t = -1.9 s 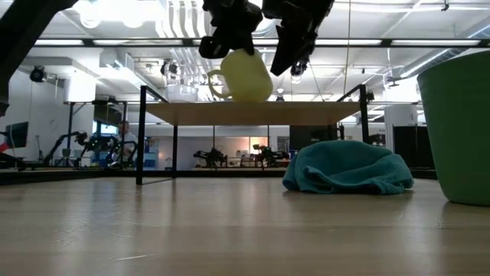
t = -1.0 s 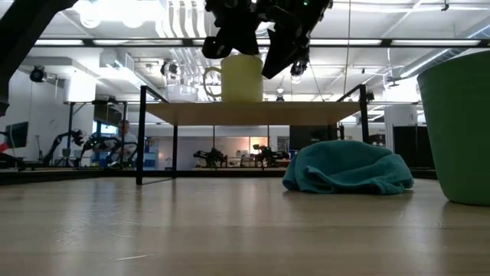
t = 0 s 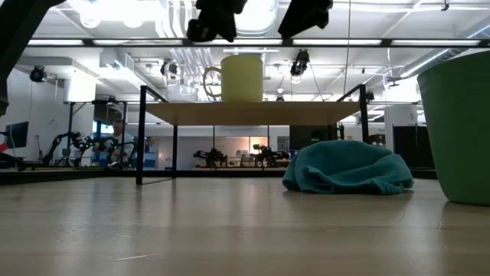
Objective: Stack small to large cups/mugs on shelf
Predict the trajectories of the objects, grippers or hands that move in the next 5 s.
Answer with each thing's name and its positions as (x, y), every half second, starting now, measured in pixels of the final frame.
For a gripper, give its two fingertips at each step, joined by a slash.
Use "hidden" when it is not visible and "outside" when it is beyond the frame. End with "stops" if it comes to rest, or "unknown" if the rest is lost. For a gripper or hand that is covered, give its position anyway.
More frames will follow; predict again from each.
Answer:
robot's left gripper: (230, 39)/(232, 36) (221, 45)/(223, 42) (211, 55)/(211, 53) (210, 63)/(211, 61) (209, 70)/(209, 68) (213, 64)/(214, 62) (222, 53)/(223, 51) (217, 67)/(218, 66) (217, 68)/(218, 66) (218, 66)/(219, 65) (221, 63)/(221, 61)
robot's right gripper: (280, 32)/(282, 37) (285, 19)/(288, 25) (286, 19)/(288, 25) (285, 19)/(288, 25) (285, 19)/(288, 25) (285, 20)/(288, 25) (285, 20)/(288, 26) (285, 20)/(288, 26) (285, 20)/(288, 26) (285, 39)/(287, 44) (272, 68)/(276, 72)

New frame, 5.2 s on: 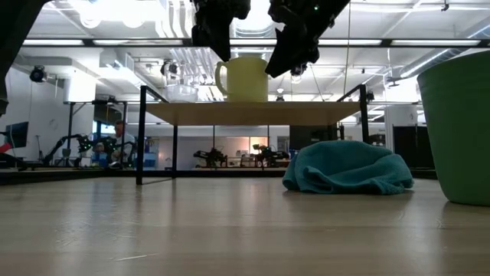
robot's left gripper: (226, 59)/(227, 58) (220, 60)/(220, 59) (216, 64)/(217, 63) (218, 65)/(219, 64) (230, 60)/(231, 58) (216, 63)/(217, 61) (216, 65)/(217, 64) (219, 73)/(220, 72) (228, 69)/(229, 67) (234, 66)/(235, 64) (226, 65)/(227, 63)
robot's right gripper: (267, 71)/(271, 74) (268, 67)/(272, 71) (267, 67)/(271, 70) (267, 67)/(271, 71) (264, 66)/(268, 69) (273, 75)/(278, 78) (270, 72)/(274, 74) (269, 71)/(273, 74) (269, 71)/(273, 73) (269, 71)/(273, 73) (275, 77)/(280, 79)

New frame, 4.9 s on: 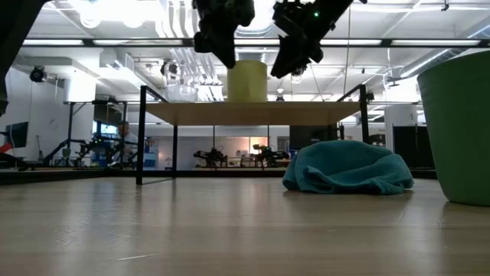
green cup: (462, 127) (462, 127) (462, 127) (462, 127) (462, 127) (462, 127) (462, 127) (462, 127) (466, 125) (470, 123) (472, 123)
robot's left gripper: (231, 66)/(232, 64) (216, 52)/(217, 50) (204, 64)/(205, 62) (193, 74)/(194, 72) (184, 75)/(185, 74) (176, 76)/(176, 75) (171, 59)/(171, 57) outside outside stops
robot's right gripper: (271, 74)/(276, 76) (282, 79)/(285, 81) (280, 76)/(284, 79) (280, 74)/(283, 76) (280, 74)/(283, 76) (292, 61)/(295, 65) (348, 9)/(346, 21) (407, 16)/(403, 31) (434, 68)/(426, 79) (434, 84)/(425, 93) (456, 64)/(444, 77)

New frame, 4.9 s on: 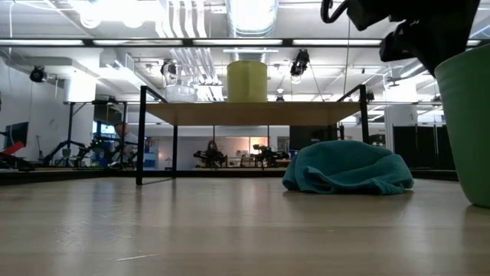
green cup: (472, 123) (472, 123) (472, 123) (472, 123) (472, 123) (466, 125) (398, 53) (322, 26) (319, 44) (317, 61) (317, 66)
robot's right gripper: (450, 65)/(438, 77) (464, 69)/(449, 82) (450, 70)/(436, 83) (463, 64)/(446, 78) (460, 87)/(444, 97) (448, 96)/(447, 97) (404, 29)/(404, 29) (331, 6)/(331, 6) (329, 31)/(329, 31) (322, 51)/(322, 51) (320, 56)/(320, 56)

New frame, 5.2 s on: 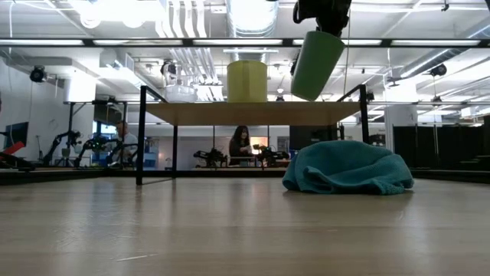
green cup: (317, 65) (323, 71) (323, 71) (323, 71) (319, 72) (312, 73) stops
robot's left gripper: outside outside (294, 24)/(295, 21) (291, 57)/(293, 55) (290, 65)/(291, 63) (289, 66)/(291, 64) (290, 61)/(292, 59) (272, 5)/(273, 2) outside outside outside
robot's right gripper: (320, 56)/(320, 56) (325, 65)/(325, 65) (325, 65)/(325, 65) (324, 64)/(324, 65) (320, 63)/(320, 66) (312, 62)/(312, 65) (312, 58)/(312, 61) (330, 21)/(330, 24) outside outside outside

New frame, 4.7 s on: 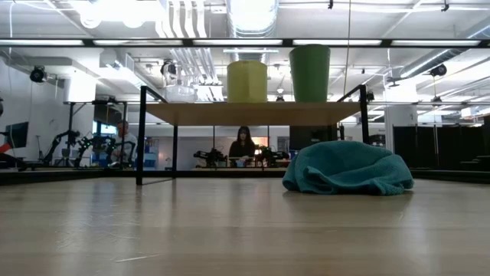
robot's left gripper: outside outside outside outside outside outside outside outside outside (105, 6)/(102, 1) (110, 13)/(107, 9)

